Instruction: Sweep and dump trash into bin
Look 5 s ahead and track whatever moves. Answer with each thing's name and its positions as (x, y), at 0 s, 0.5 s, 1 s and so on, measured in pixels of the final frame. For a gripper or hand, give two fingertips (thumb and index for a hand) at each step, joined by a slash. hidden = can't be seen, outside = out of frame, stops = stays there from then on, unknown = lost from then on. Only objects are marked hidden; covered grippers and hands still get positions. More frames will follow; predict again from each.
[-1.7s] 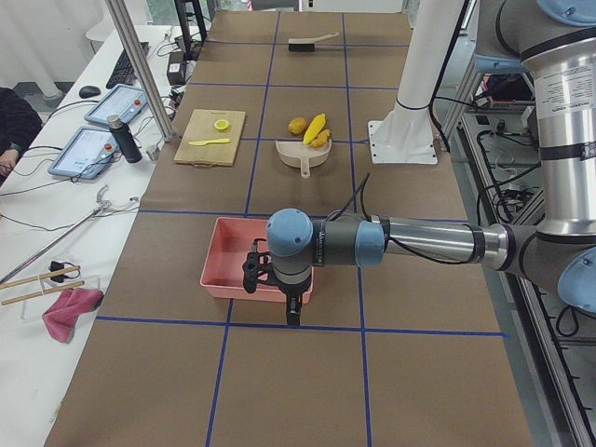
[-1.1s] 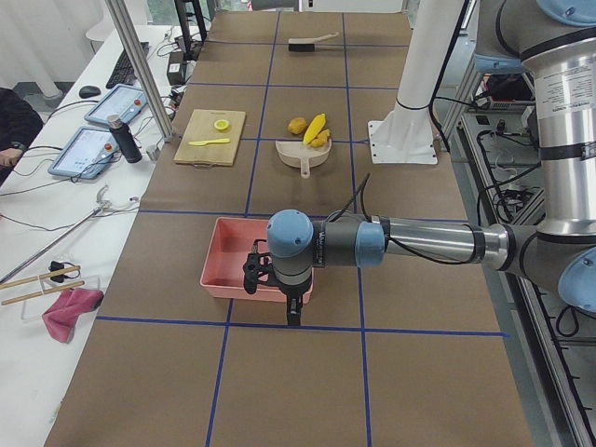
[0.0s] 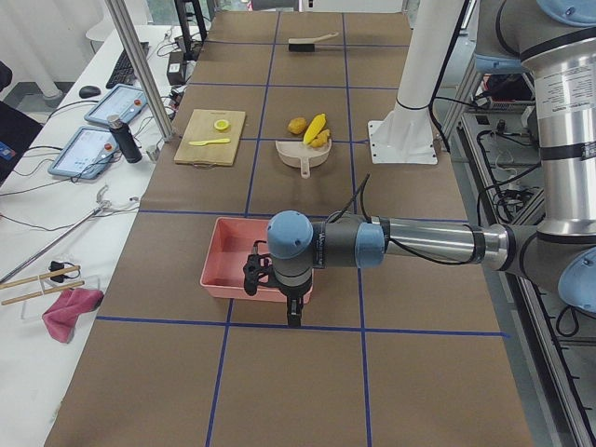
person's hand: outside outside outside outside outside outside outside outside (24, 136)/(20, 145) (30, 138)/(27, 145) (36, 139)/(34, 146)
robot's left gripper: (296, 320)/(298, 286) (296, 319)/(298, 285) (294, 314)/(297, 281) (283, 282)/(292, 253) (261, 229)/(278, 207) (257, 195)/(278, 178) (258, 188)/(279, 173) (266, 182)/(290, 171) (271, 174)/(295, 165) (275, 170)/(299, 162) (274, 163)/(299, 160)
robot's right gripper: (308, 13)/(307, 5) (307, 11)/(305, 3) (304, 11)/(305, 4) (302, 12)/(303, 5) (303, 19)/(304, 12) (303, 34)/(303, 26) (306, 43)/(306, 35) (312, 50)/(312, 43) (323, 53)/(323, 45) (327, 51)/(327, 45) (330, 47)/(330, 45)

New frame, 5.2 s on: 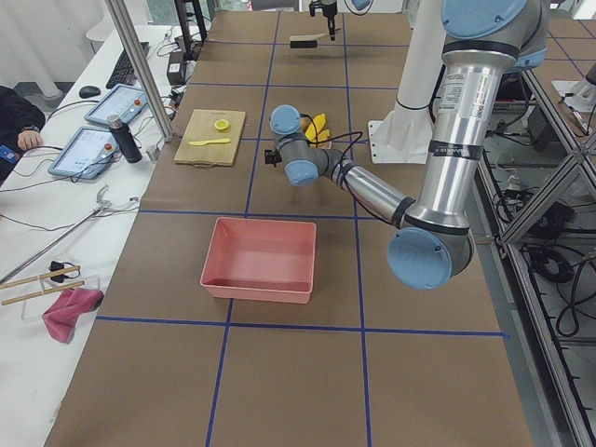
hand brush with black bristles: (309, 40) (310, 54) (312, 75) (314, 95) (314, 105) (313, 113) (312, 121) (311, 128) (308, 132) (303, 127) (293, 104)
yellow corn cob: (315, 129) (315, 129) (315, 129) (315, 129) (315, 129) (314, 130) (311, 138) (308, 146) (306, 151) stops
brown potato: (297, 126) (297, 126) (297, 126) (297, 126) (297, 126) (296, 127) (293, 134) (290, 142) (288, 147) stops
robot's left gripper: (276, 164)/(301, 162) (285, 164)/(308, 162) (292, 166)/(314, 164) (296, 167)/(317, 165) stops
robot's right gripper: (331, 45)/(331, 42) (329, 53)/(329, 51) (338, 80)/(337, 77) (343, 96)/(342, 92) (342, 104)/(342, 101) (341, 115)/(340, 112) (339, 121)/(339, 118) (340, 129)/(340, 126) (340, 136)/(340, 133) (337, 131)/(337, 128) (323, 107)/(324, 104)

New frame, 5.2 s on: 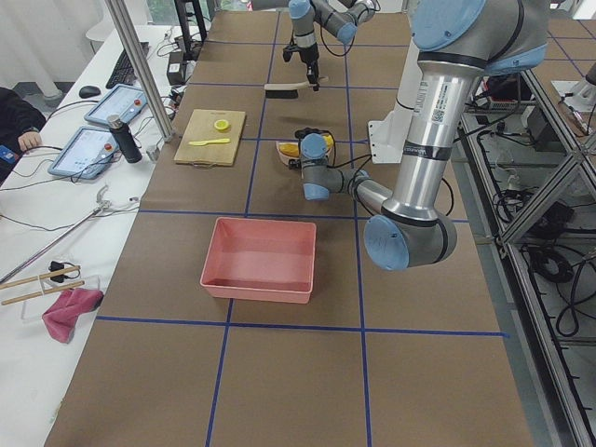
hand brush with black bristles: (288, 89) (291, 72) (294, 54) (297, 45) (302, 45) (305, 46) stops
beige dustpan: (304, 155) (303, 154) (302, 154) (301, 152) (299, 149) (295, 148) (278, 156) (263, 167) (256, 203) (251, 237) (251, 252)
yellow corn cob: (306, 151) (306, 150) (306, 150) (305, 149) (303, 146) (299, 145) (284, 151) (269, 162) (264, 198) (264, 232) (264, 247)
brown potato: (290, 149) (290, 149) (290, 149) (289, 147) (288, 144) (284, 142) (268, 148) (254, 159) (248, 194) (246, 225) (247, 237)
person's hand: (39, 140)/(36, 146) (39, 140)/(36, 146) (39, 140)/(36, 146) (39, 140)/(36, 146) (39, 140)/(36, 146) (39, 140)/(36, 146) (39, 140)/(36, 146) (39, 140)/(36, 146) (24, 132)/(21, 139) (6, 124)/(3, 131) outside
robot's left gripper: (297, 167)/(317, 165) (300, 168)/(314, 167) (303, 167)/(311, 167) (303, 167)/(311, 166) (303, 166)/(311, 165) (295, 157)/(303, 157) (280, 161)/(288, 161) (270, 179)/(280, 178) (265, 213)/(275, 211) (263, 260)/(274, 258) (259, 281)/(271, 281)
robot's right gripper: (317, 93)/(317, 90) (312, 70)/(313, 67) (315, 54)/(315, 51) (321, 48)/(321, 46) (325, 49)/(325, 47) (327, 49)/(326, 47) (326, 50)/(326, 48) (326, 51)/(326, 47) (319, 44)/(319, 38) (313, 29)/(313, 24) (308, 17)/(308, 10)

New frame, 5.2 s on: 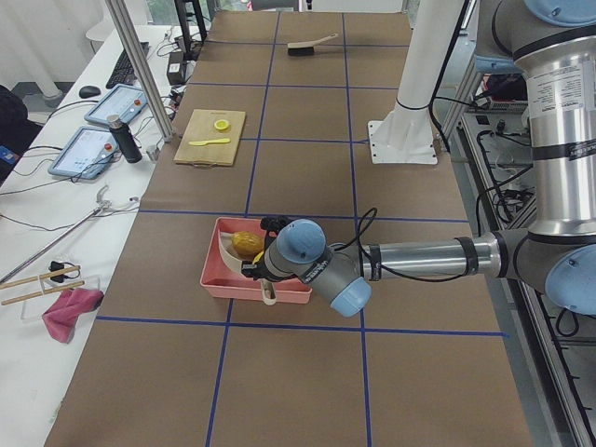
beige dustpan: (251, 259) (239, 255) (226, 251) (220, 247) (218, 245) (232, 224) (250, 198) (268, 172) (283, 161) (295, 157) (300, 155)
robot's left gripper: (255, 277)/(267, 278) (236, 272)/(247, 277) (220, 261)/(230, 269) (212, 253)/(222, 261) (210, 251)/(220, 259) (220, 241)/(230, 247) (237, 212)/(248, 214) (262, 184)/(271, 185) (282, 174)/(290, 174) (294, 169)/(302, 169) (301, 167)/(309, 167)

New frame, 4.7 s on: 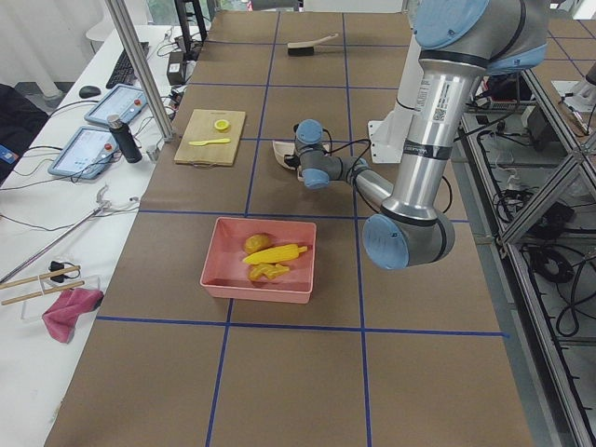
robot's left gripper: (297, 168)/(305, 169) (302, 166)/(309, 166) (302, 165)/(310, 166) (302, 163)/(310, 164) (301, 167)/(311, 168) (283, 165)/(306, 168) (245, 170)/(270, 171) (228, 208)/(254, 201) (234, 249)/(253, 225) (246, 285)/(257, 254) (264, 319)/(270, 285)

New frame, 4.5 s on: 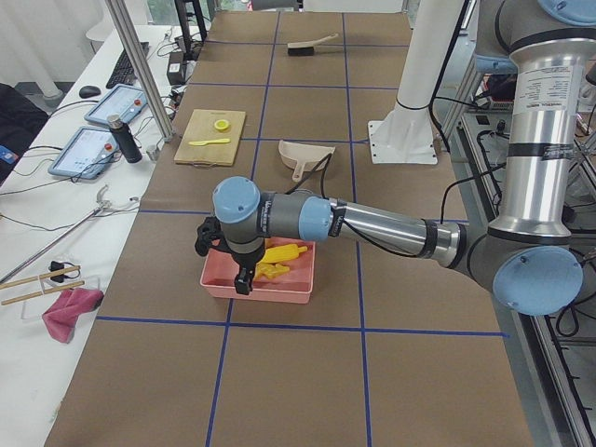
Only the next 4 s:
robot's left gripper: (248, 288)/(258, 256) (265, 319)/(270, 285) (264, 318)/(269, 284) (262, 314)/(268, 281) stops

